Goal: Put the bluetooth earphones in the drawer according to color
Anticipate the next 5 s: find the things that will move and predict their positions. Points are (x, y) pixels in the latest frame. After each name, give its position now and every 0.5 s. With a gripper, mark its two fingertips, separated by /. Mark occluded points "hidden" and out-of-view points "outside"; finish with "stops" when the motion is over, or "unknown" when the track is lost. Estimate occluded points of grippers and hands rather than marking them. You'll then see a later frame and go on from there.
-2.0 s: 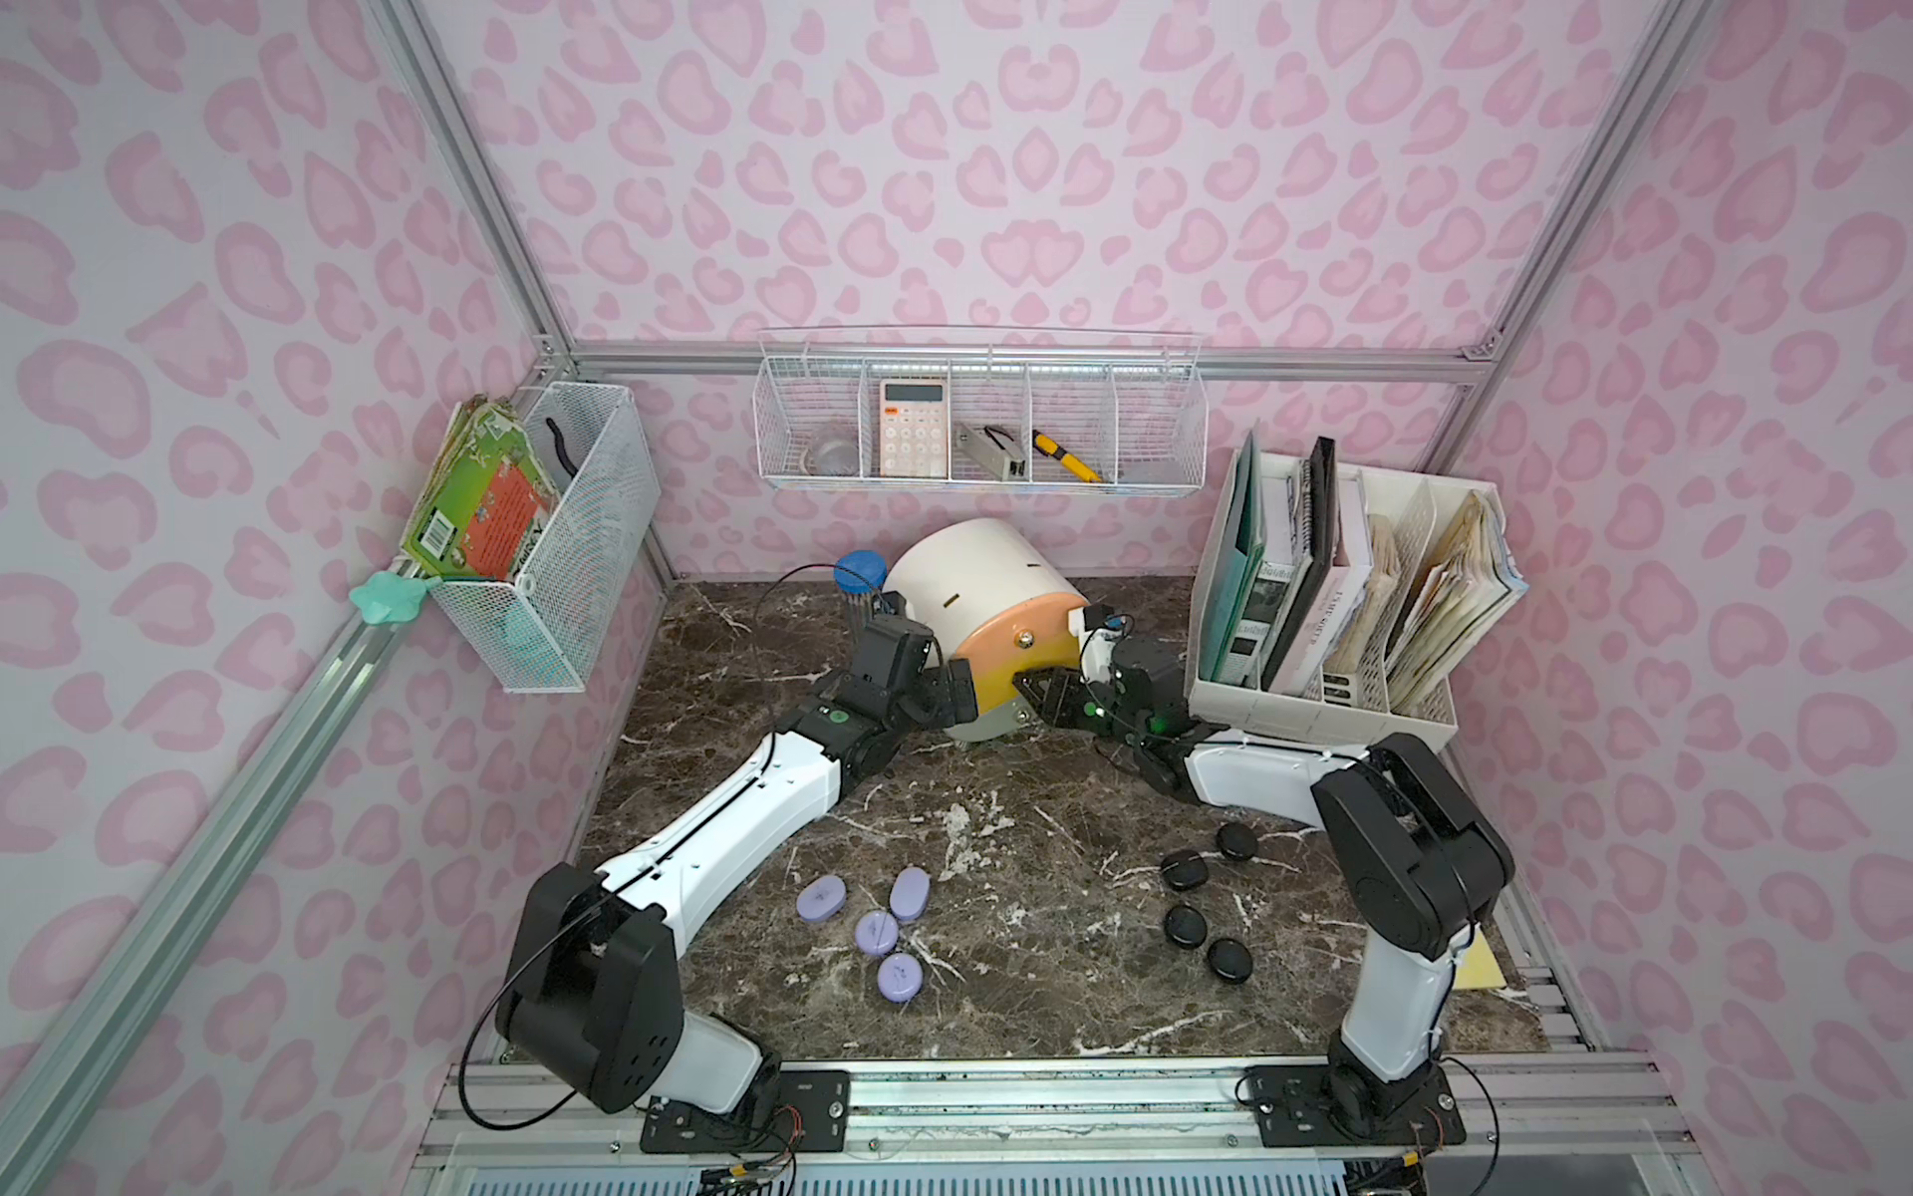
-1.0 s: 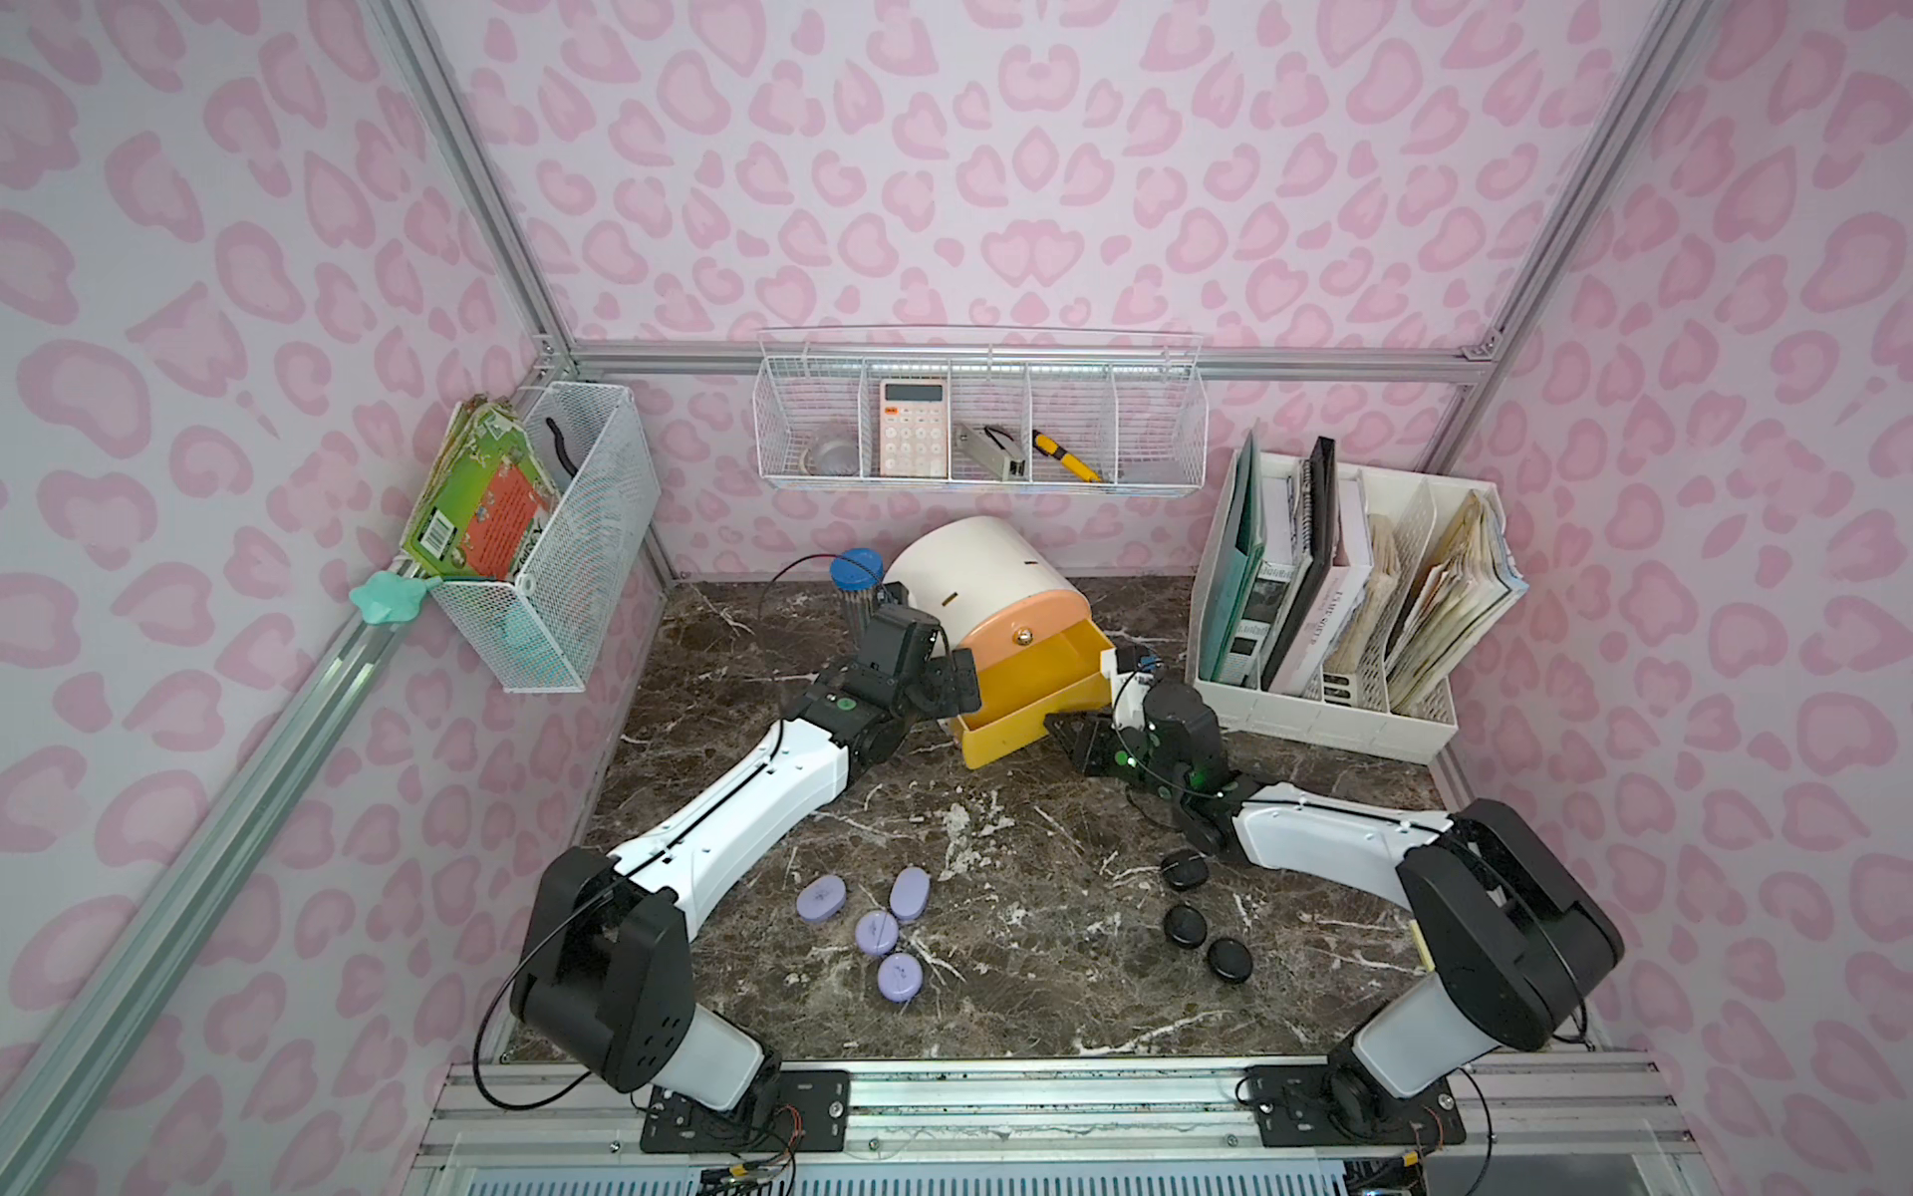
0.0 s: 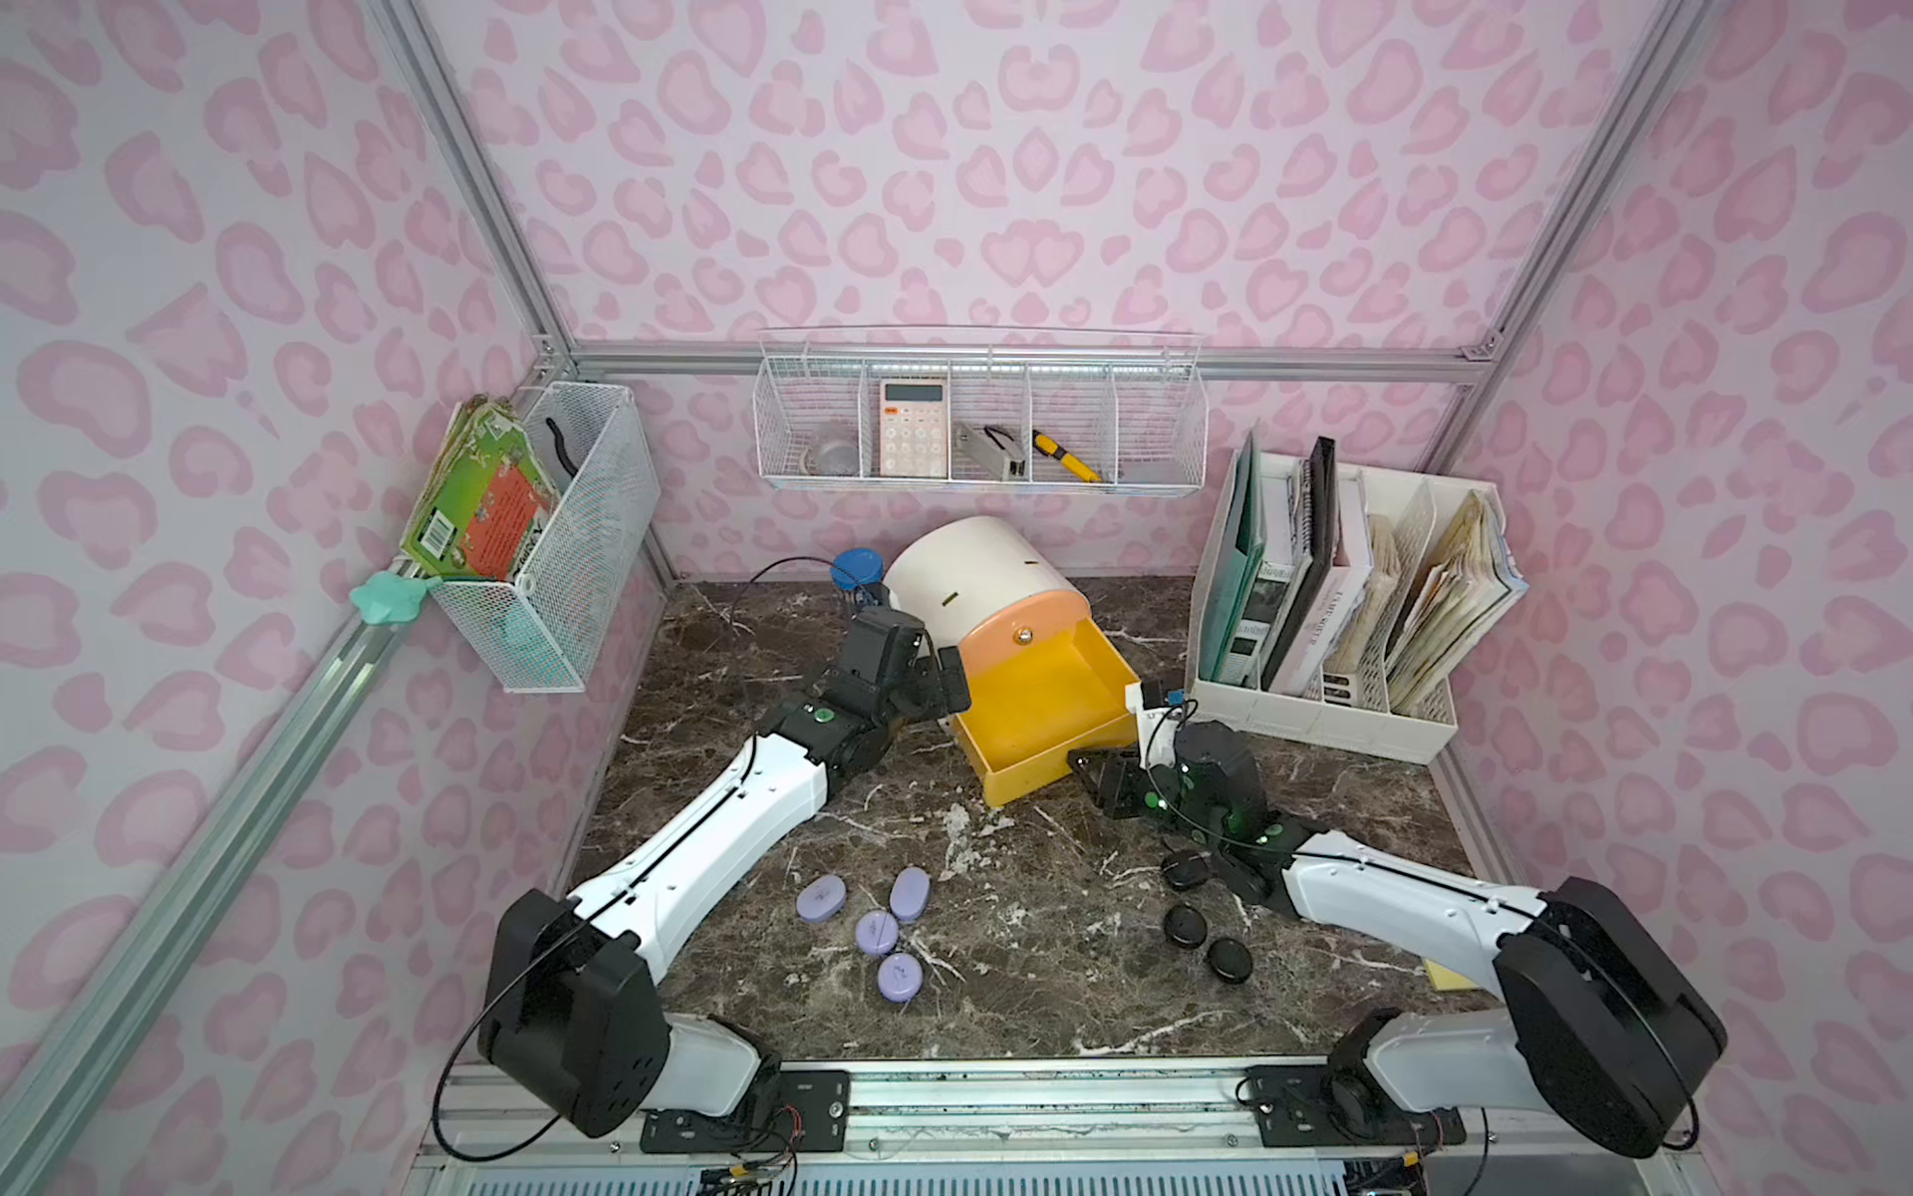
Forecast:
purple earphone case: (909, 891) (909, 891) (909, 891) (909, 891) hidden hidden (971, 762) hidden (1009, 734) stops
robot's left gripper: (883, 681)/(957, 665) (847, 769)/(922, 742) (848, 860)/(918, 832) (882, 877)/(943, 861) (906, 897)/(948, 889) (921, 848)/(956, 843) (939, 736)/(977, 735) (987, 699)/(1022, 702) (969, 696)/(1038, 699) (883, 760)/(965, 757) (840, 789)/(920, 778)
robot's right gripper: (1068, 756)/(1087, 755) (1067, 760)/(1109, 753) (1094, 782)/(1153, 772) (1139, 782)/(1197, 785) (1145, 783)/(1203, 787) (1147, 786)/(1205, 791) (1151, 784)/(1208, 791) (1156, 785)/(1213, 792) (1162, 789)/(1218, 797) (1158, 804)/(1210, 807) (1081, 864)/(1131, 842)

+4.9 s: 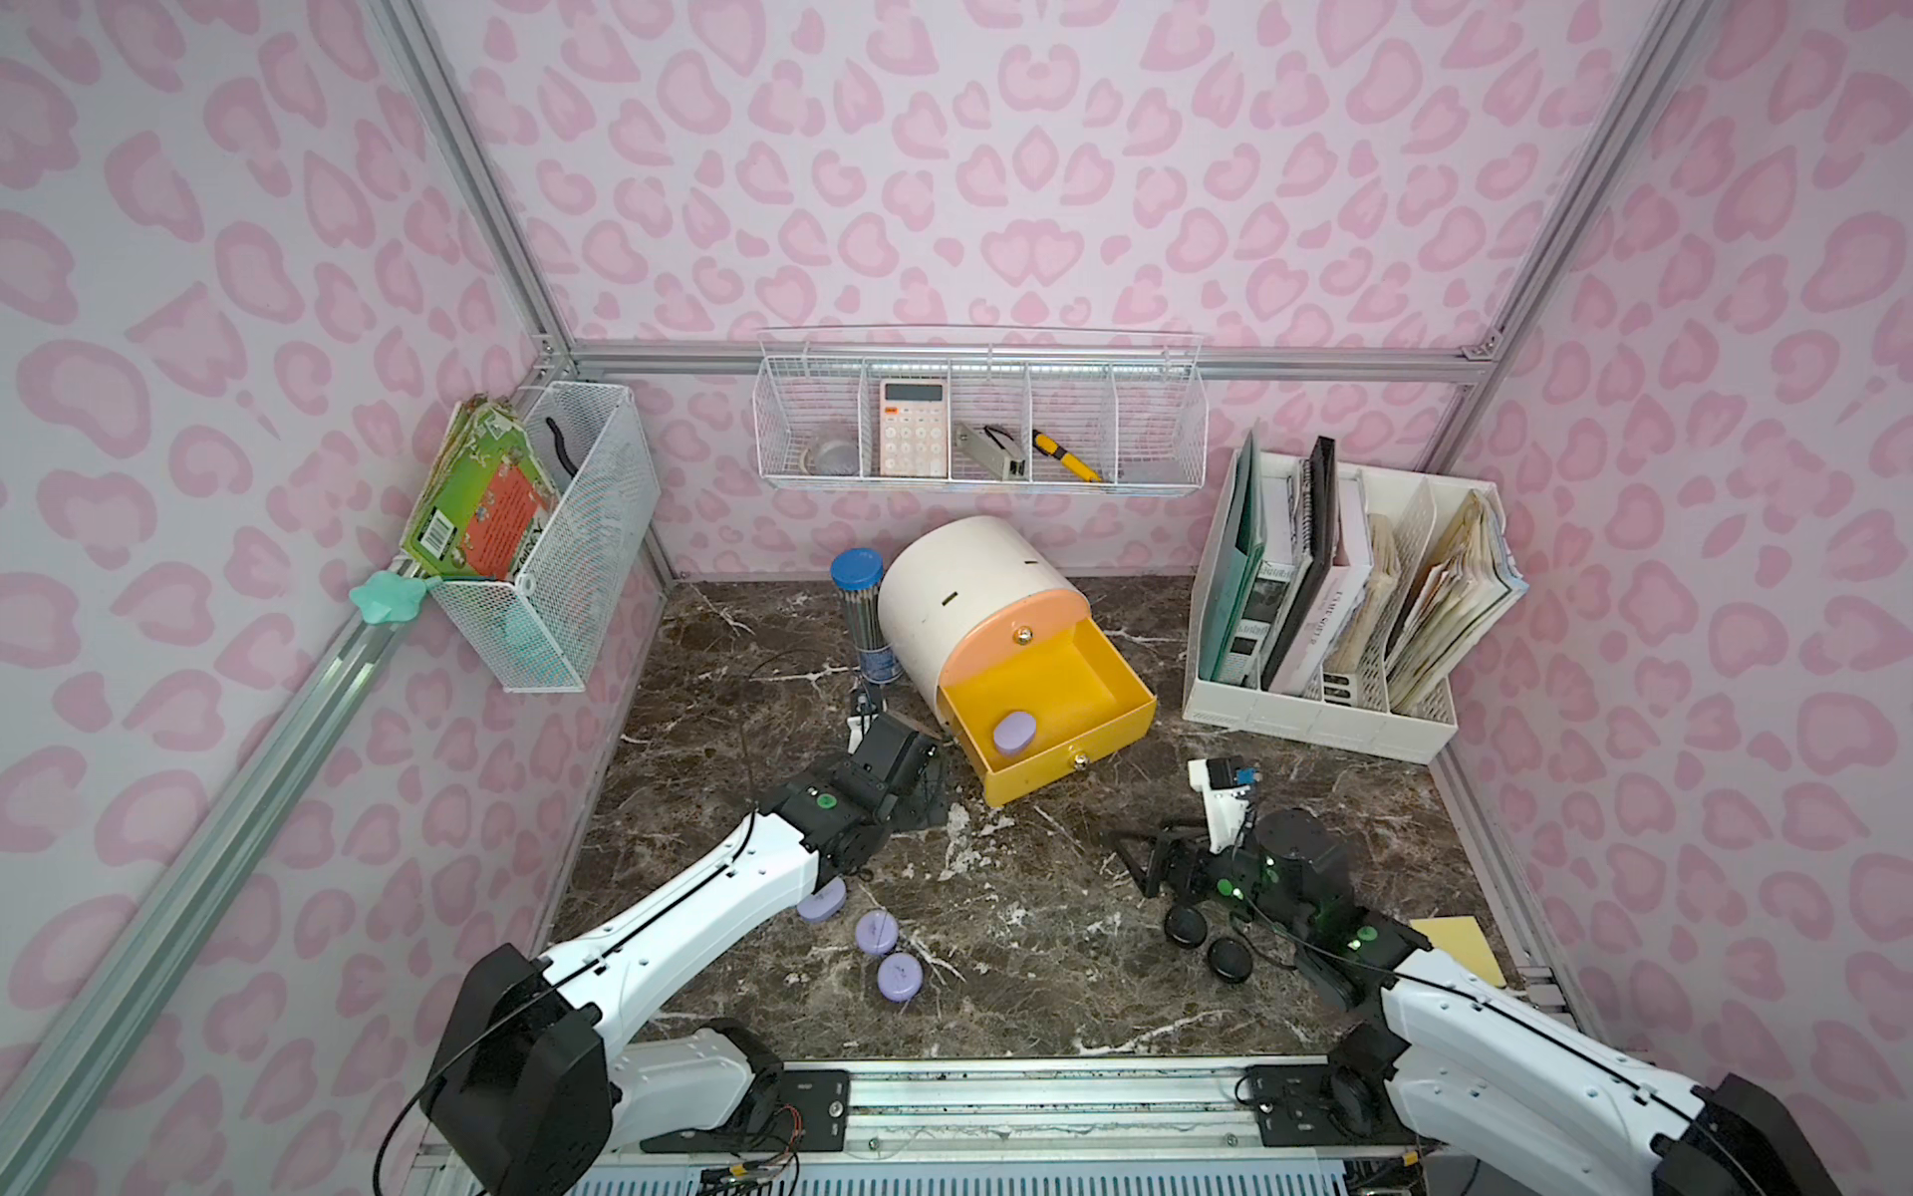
purple earphone case: (900, 975) (900, 975) (900, 975) (902, 972) (915, 960) (945, 822) (1031, 685) (1060, 681) (1077, 682) stops
robot's left gripper: (848, 790)/(928, 782) (821, 792)/(898, 773) (793, 806)/(865, 774) (788, 808)/(859, 773) (784, 808)/(855, 771) (777, 808)/(849, 771) (775, 808)/(847, 771) (774, 810)/(846, 772) (770, 816)/(840, 773) (743, 888)/(808, 828) (769, 906)/(836, 853)
robot's right gripper: (1110, 837)/(1159, 825) (984, 935)/(1031, 882) (912, 1002)/(946, 934) (889, 1003)/(913, 946) (903, 971)/(922, 934) (924, 841)/(949, 808) (1013, 690)/(1045, 673) (1064, 657)/(1097, 646) (1066, 643)/(1117, 626) (1094, 677)/(1164, 652) (1125, 730)/(1195, 706)

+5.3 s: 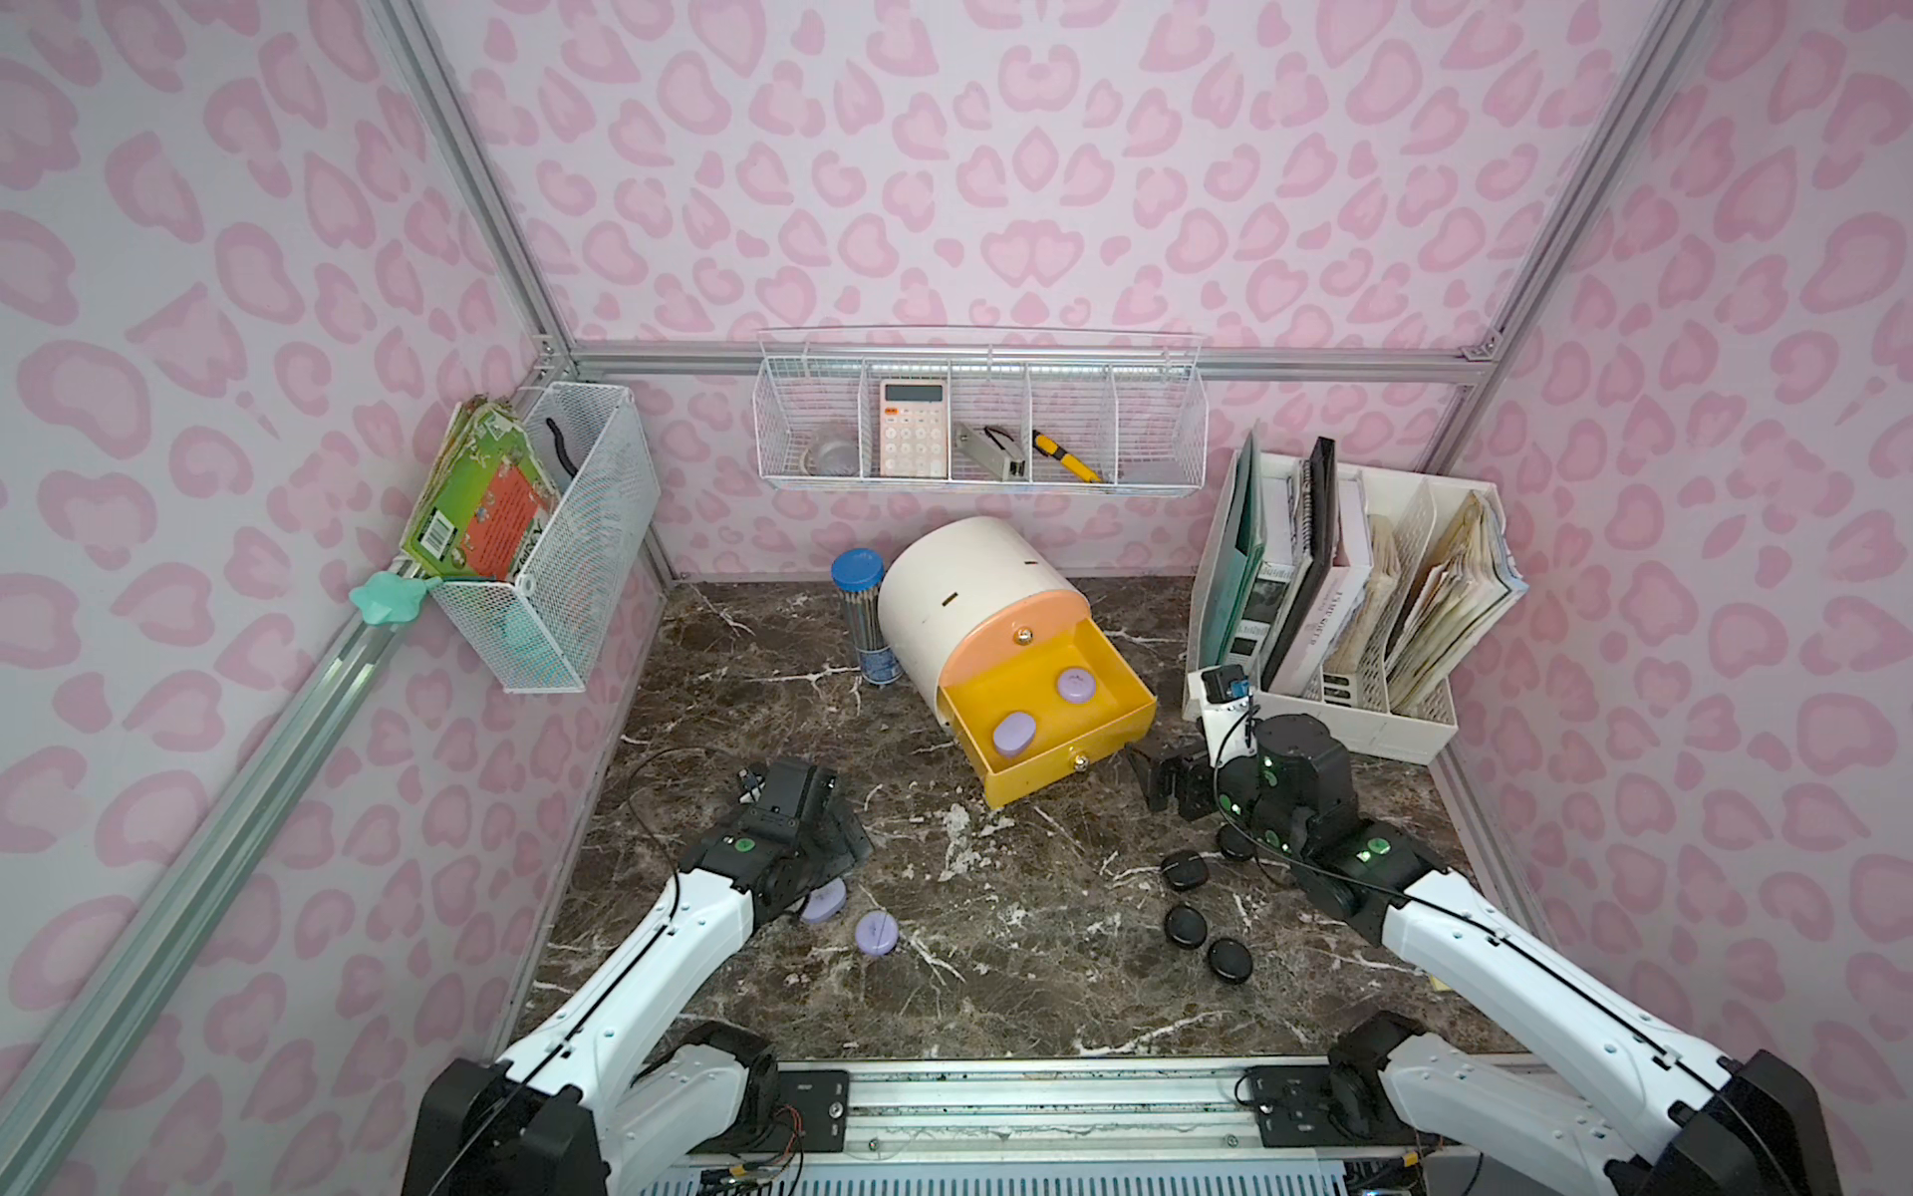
purple earphone case: (819, 897) (826, 902) (839, 918) (845, 924) (846, 904) (867, 822) (937, 733) (981, 702) stops
robot's left gripper: (784, 880)/(853, 835) (807, 887)/(874, 844) (823, 917)/(885, 875) (821, 920)/(866, 893) (822, 907)/(853, 891) (843, 814)/(876, 798) (918, 696)/(953, 687) (972, 681)/(1006, 679) (958, 684)/(1017, 680) (905, 723)/(981, 714) (819, 803)/(889, 776)
robot's right gripper: (1128, 747)/(1195, 724) (1131, 752)/(1198, 729) (1132, 752)/(1198, 728) (1132, 752)/(1199, 729) (1133, 753)/(1201, 730) (1133, 753)/(1200, 730) (1132, 753)/(1198, 730) (1129, 755)/(1194, 732) (1125, 763)/(1188, 740) (1112, 795)/(1167, 765) (1041, 877)/(1082, 823)

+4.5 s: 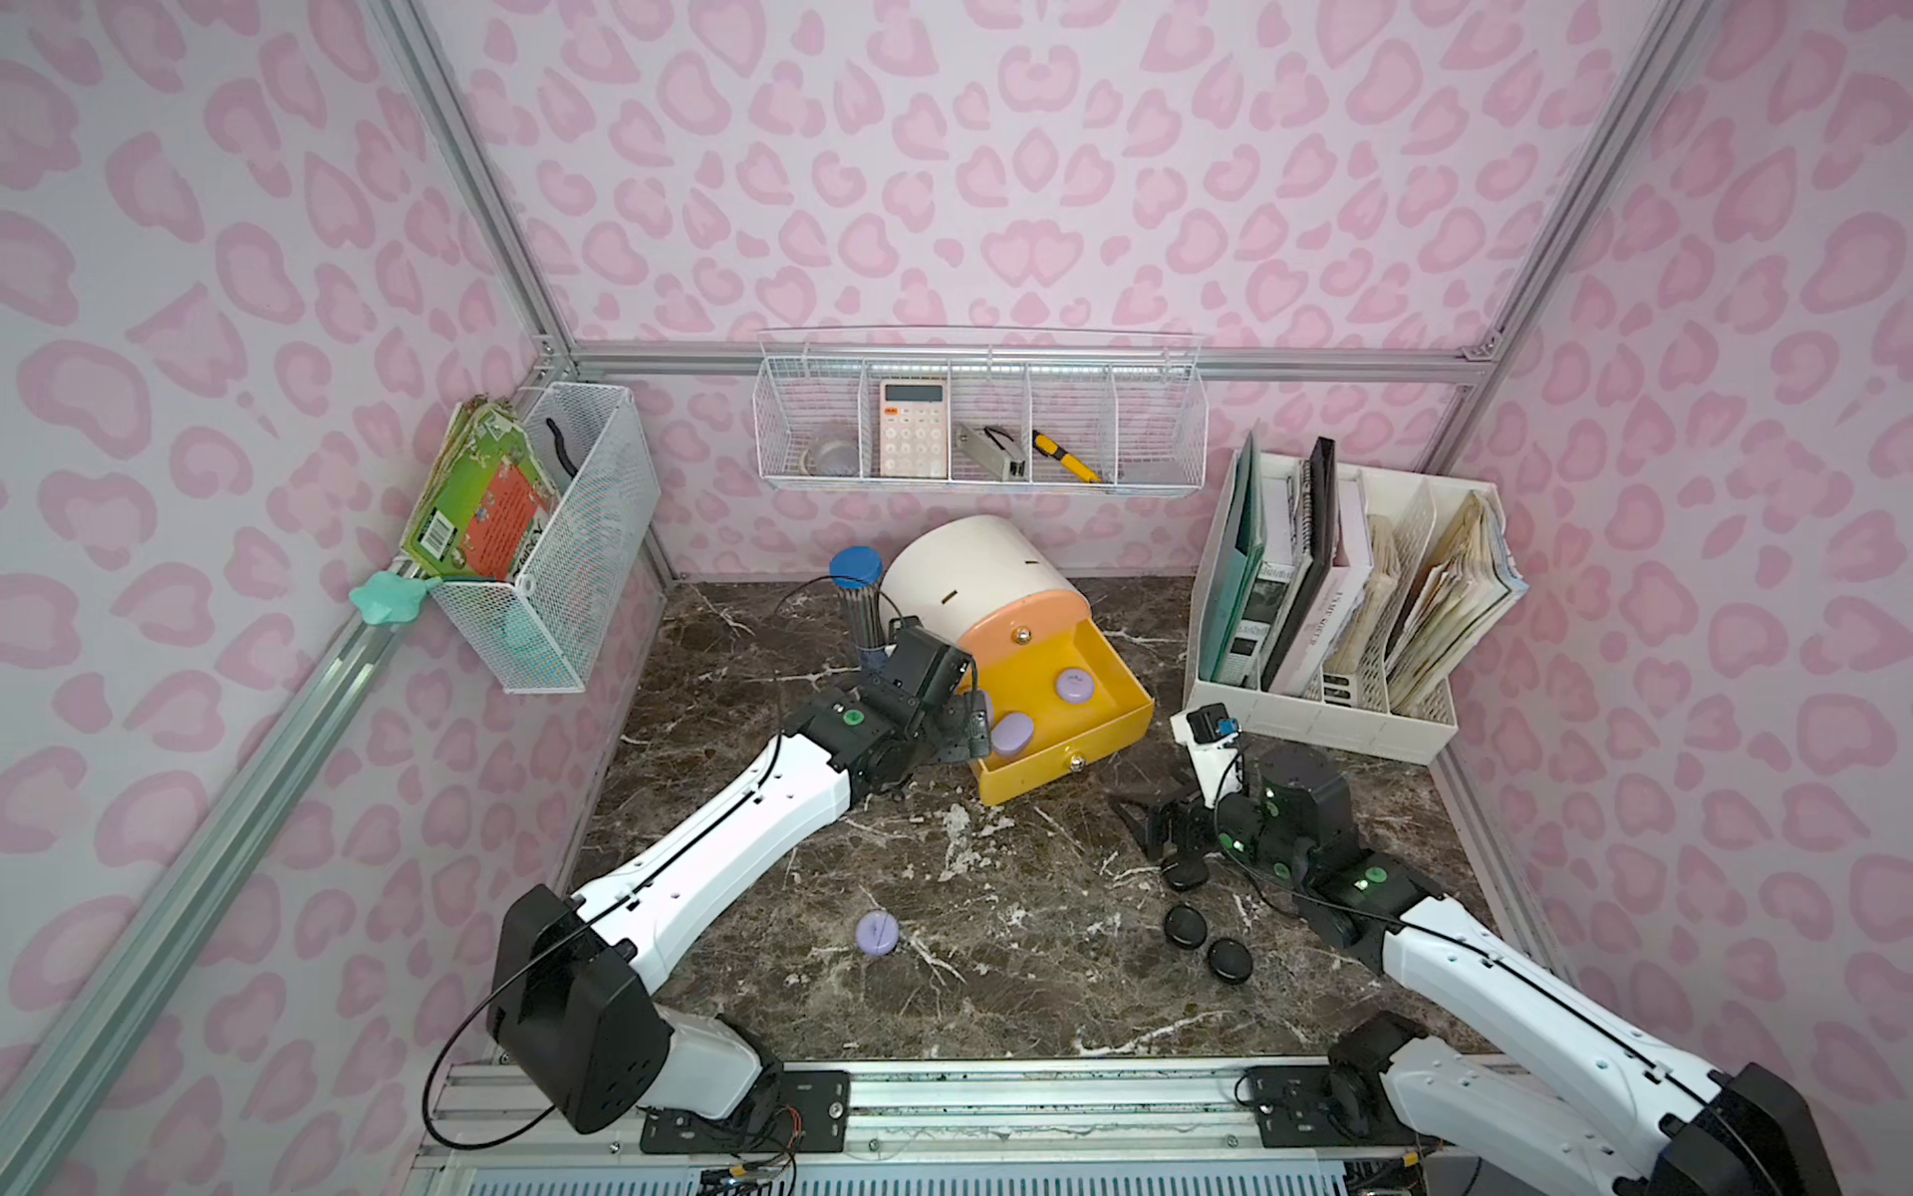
purple earphone case: (876, 933) (876, 933) (876, 933) (876, 933) (867, 933) (885, 890) (937, 765) (1031, 669) (1067, 654) stops
robot's left gripper: (899, 729)/(975, 719) (817, 804)/(886, 775) (794, 809)/(859, 771) (791, 808)/(855, 769) (790, 807)/(854, 768) (785, 805)/(850, 765) (782, 806)/(847, 766) (783, 805)/(848, 766) (785, 807)/(850, 768) (804, 800)/(867, 763) (836, 699)/(903, 667)
robot's right gripper: (1110, 799)/(1164, 768) (1035, 883)/(1075, 827) (937, 954)/(966, 881) (898, 969)/(923, 890) (863, 955)/(874, 914) (876, 933)/(891, 892) (914, 782)/(940, 748) (1024, 669)/(1056, 653) (1056, 649)/(1094, 635) (1062, 651)/(1112, 632) (1099, 727)/(1145, 707)

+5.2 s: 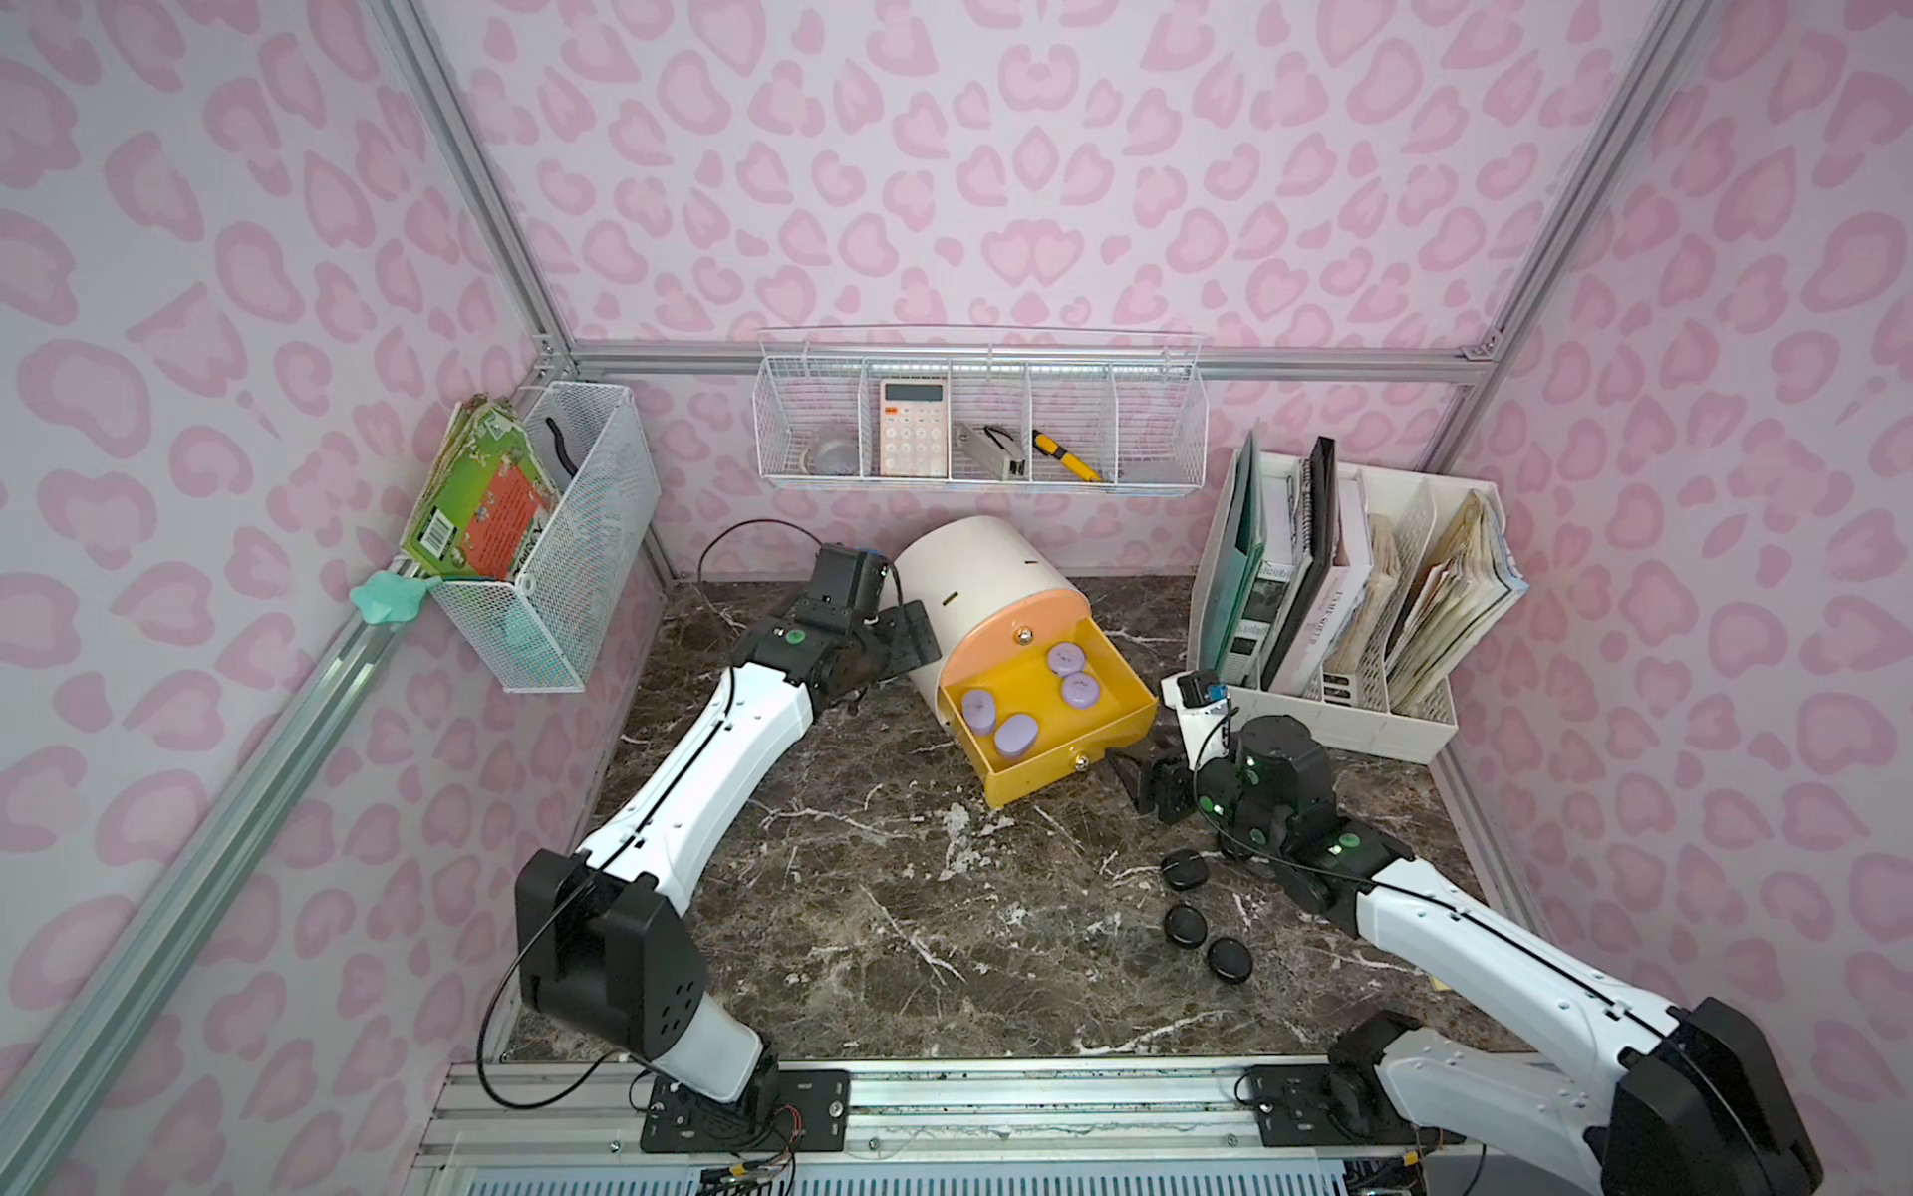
yellow drawer: (1046, 712) (1046, 712) (1046, 709) (1033, 696) (1022, 682) (1019, 667) stops
purple earphone case: (1016, 733) (1016, 733) (1013, 733) (1007, 713) (991, 692) (983, 673) hidden hidden hidden hidden hidden
purple earphone case: (1079, 688) (1079, 688) (1079, 688) (1064, 666) (1049, 649) hidden hidden hidden hidden hidden hidden
robot's left gripper: (860, 660)/(928, 633) (905, 592)/(973, 574) (916, 580)/(980, 568) (915, 580)/(977, 568) (919, 581)/(979, 569) (937, 580)/(997, 568) (950, 586)/(1011, 575) stops
robot's right gripper: (1107, 753)/(1150, 734) (1087, 797)/(1113, 780) (1070, 773)/(1089, 764) (1058, 730)/(1073, 725) (1046, 705)/(1058, 701) (1034, 679)/(1044, 678) (1037, 666)/(1046, 666) (1054, 685)/(1065, 684) (1050, 711)/(1063, 712) (1030, 699)/(1042, 703) (1026, 702)/(1036, 707)

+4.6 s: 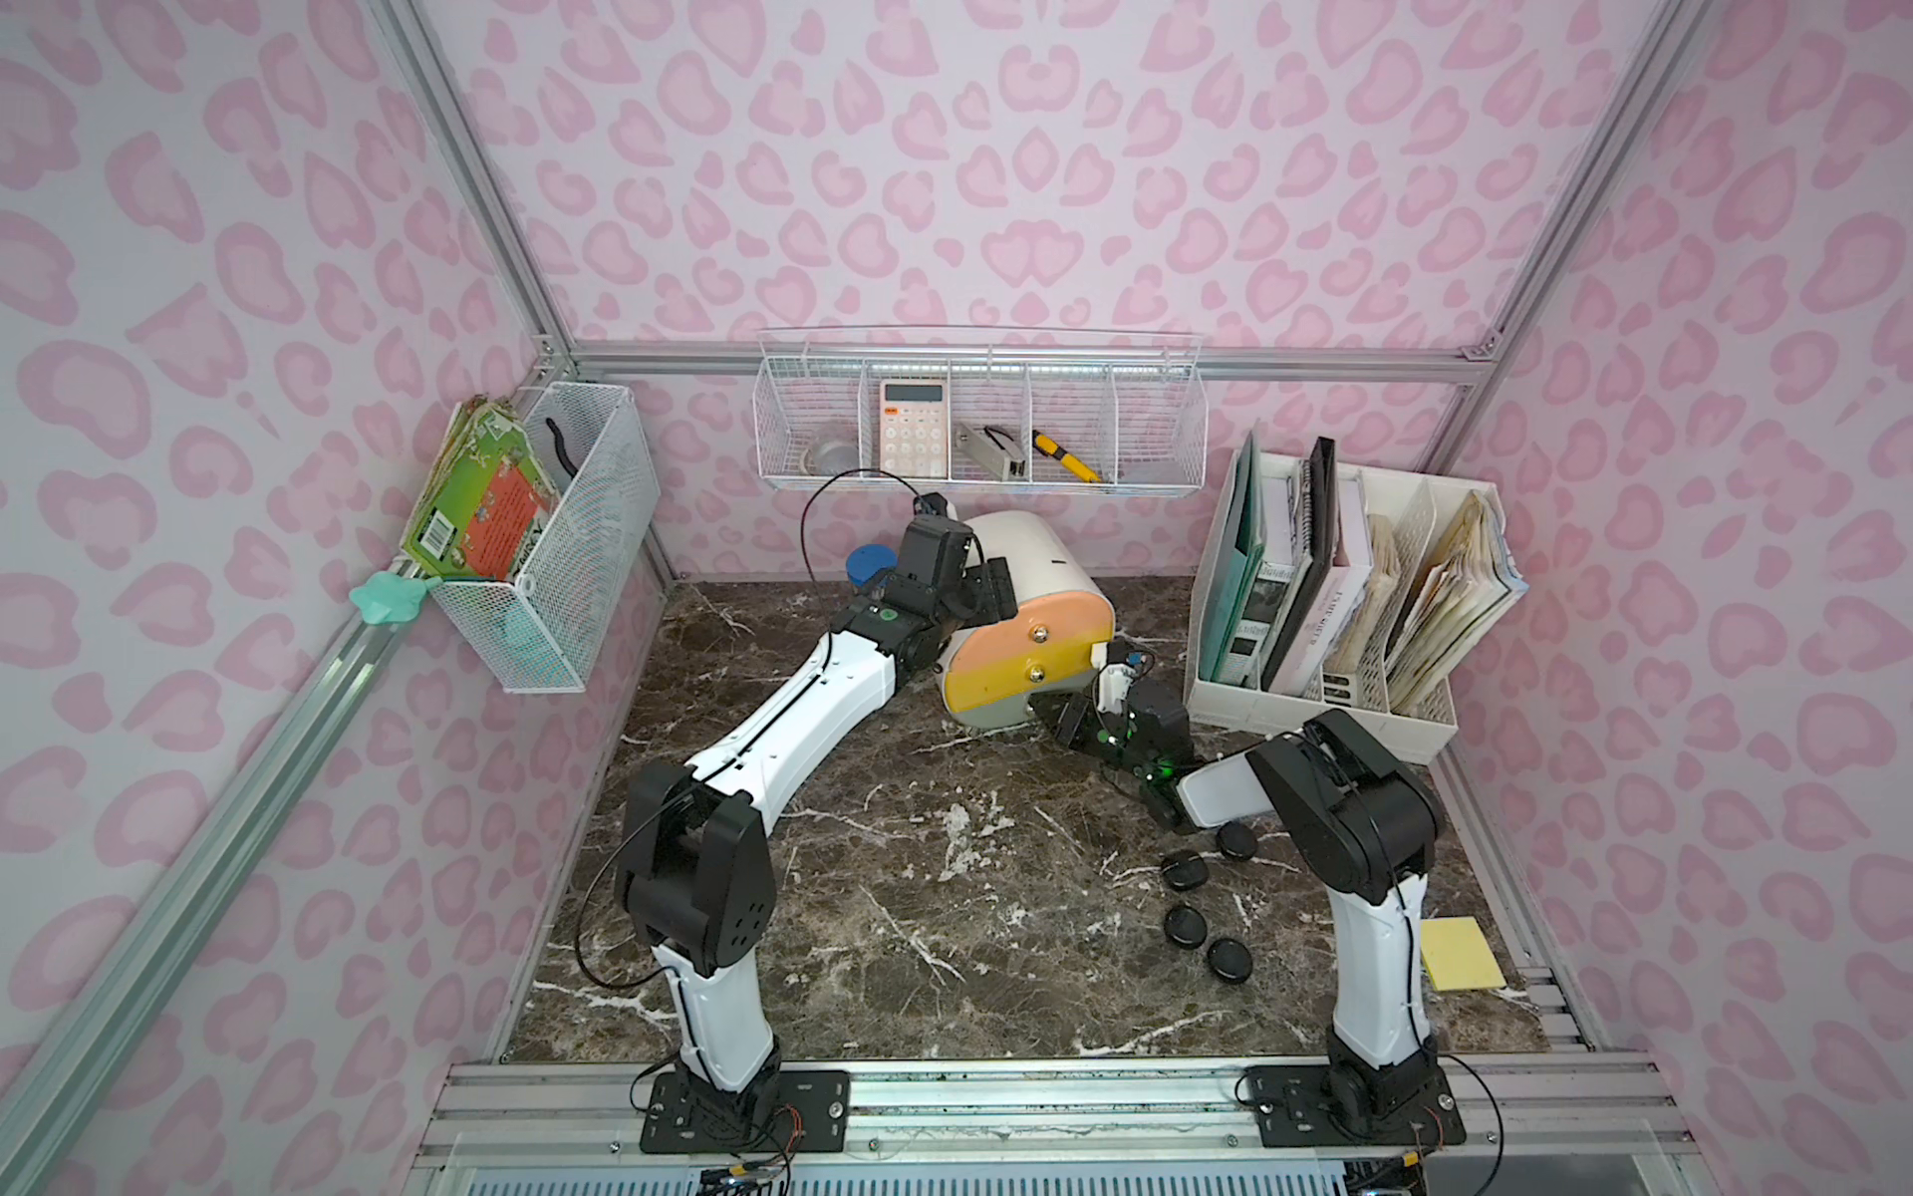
grey-green drawer: (1022, 703) (1029, 707) (1035, 711) (1042, 719) (1046, 734) (1048, 744) stops
robot's left gripper: (950, 595)/(1012, 584) (950, 595)/(1012, 584) (953, 599)/(1015, 588) (952, 597)/(1013, 586) (947, 597)/(1008, 585) (940, 595)/(1001, 582) (930, 622)/(995, 609) (910, 682)/(978, 669) (890, 778)/(955, 765) (918, 789)/(979, 779) (920, 788)/(981, 780)
robot's right gripper: (1030, 699)/(1040, 702) (1025, 702)/(1035, 708) (1032, 708)/(1037, 712) (1049, 750)/(1056, 754) (1051, 785)/(1059, 788) (1053, 805)/(1060, 807) (1047, 808)/(1069, 809) (1055, 808)/(1093, 803) (1085, 810)/(1144, 807) (1131, 822)/(1182, 822) (1134, 804)/(1173, 807)

